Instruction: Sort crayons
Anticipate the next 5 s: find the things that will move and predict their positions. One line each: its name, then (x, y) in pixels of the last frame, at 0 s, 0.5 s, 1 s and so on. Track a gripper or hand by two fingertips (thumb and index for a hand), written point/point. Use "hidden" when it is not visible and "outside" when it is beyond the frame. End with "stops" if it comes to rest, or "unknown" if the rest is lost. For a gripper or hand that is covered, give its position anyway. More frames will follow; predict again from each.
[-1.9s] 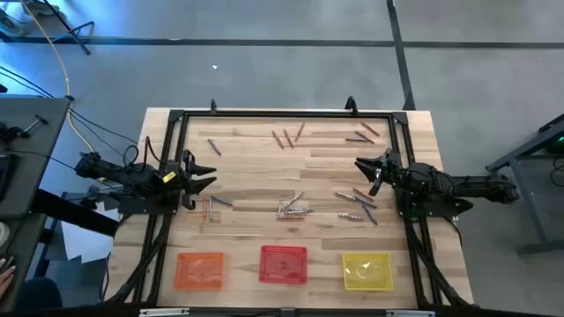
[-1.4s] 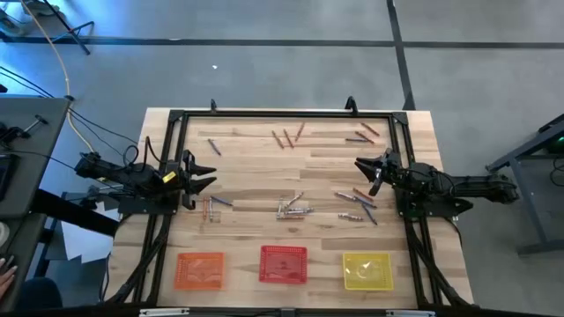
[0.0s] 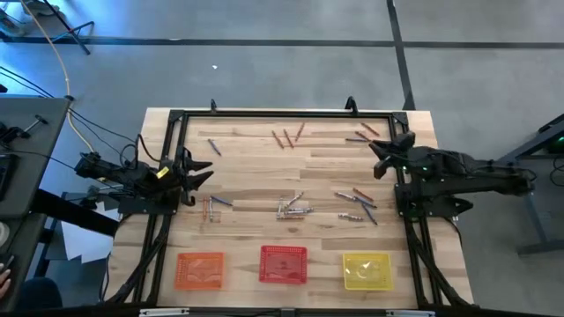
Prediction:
robot's right gripper: (369, 145)/(372, 142) (362, 140)/(366, 137) (367, 128)/(370, 125) (370, 126)/(373, 124) (375, 130)/(378, 128) (369, 131)/(373, 129) (368, 131)/(372, 128) (362, 130)/(366, 127) (365, 132)/(369, 128) (374, 125)/(379, 121) (373, 128)/(378, 124)

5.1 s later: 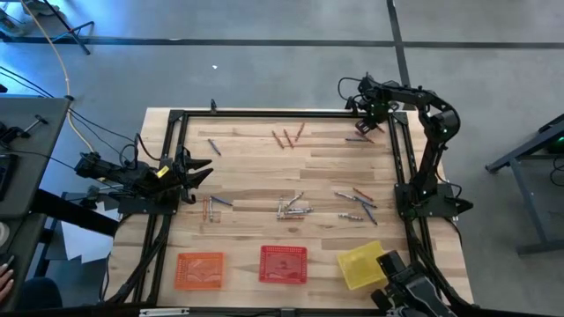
reddish-brown crayon: (376, 126) (377, 127) (377, 129) (367, 139) hidden hidden hidden hidden hidden hidden hidden
robot's right gripper: (374, 127)/(379, 124) (372, 130)/(373, 129) (376, 127)/(376, 127) (361, 140)/(361, 140) (354, 188)/(354, 188) (366, 233)/(366, 233) (370, 259)/(370, 259) (365, 255)/(365, 255) (364, 259)/(364, 259) stops

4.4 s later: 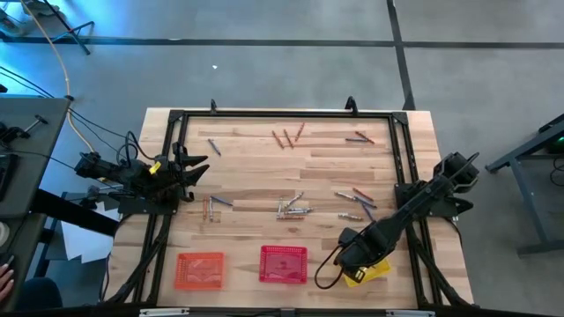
robot's right gripper: (363, 259)/(363, 259) (362, 259)/(363, 258) (358, 263)/(361, 259) (358, 214)/(361, 210) (359, 170)/(361, 167) (360, 145)/(363, 142) (362, 134)/(365, 132) (362, 136)/(365, 134) stops

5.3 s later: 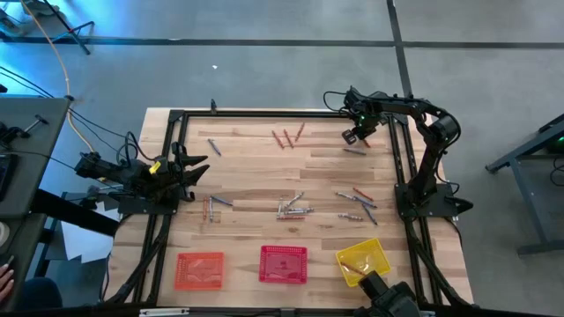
reddish-brown crayon: (363, 139) (369, 142) (372, 151) (367, 179) hidden hidden hidden hidden hidden (362, 254) (362, 254)
robot's right gripper: (362, 139)/(363, 138) (368, 135)/(368, 135) (370, 146)/(370, 146) (363, 187)/(363, 187) (360, 246)/(360, 246) (360, 260)/(360, 260) (360, 256)/(360, 256) (362, 262)/(365, 258) (353, 229)/(356, 226) (357, 168)/(359, 166) (354, 148)/(356, 146)

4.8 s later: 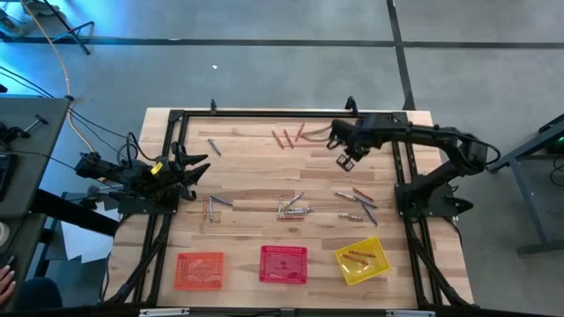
human hand: (9, 267)/(14, 271) (10, 267)/(15, 271) (9, 268)/(14, 272) (8, 270)/(14, 275) (10, 273)/(17, 278) stops

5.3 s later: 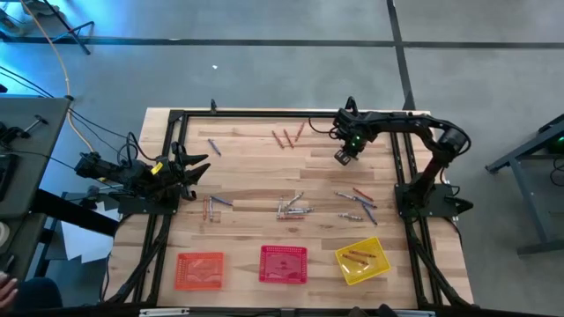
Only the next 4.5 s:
gray crayon: (351, 153) (351, 153) hidden hidden hidden (281, 254) (281, 255) (280, 264) (279, 272) (279, 272)
robot's right gripper: (350, 155)/(350, 155) (346, 152)/(346, 152) (302, 184)/(302, 184) (286, 238)/(286, 238) (280, 250)/(280, 250) (279, 255)/(279, 254) (279, 255)/(279, 254) (282, 262)/(281, 259) (285, 256)/(284, 248) (301, 207)/(303, 201)

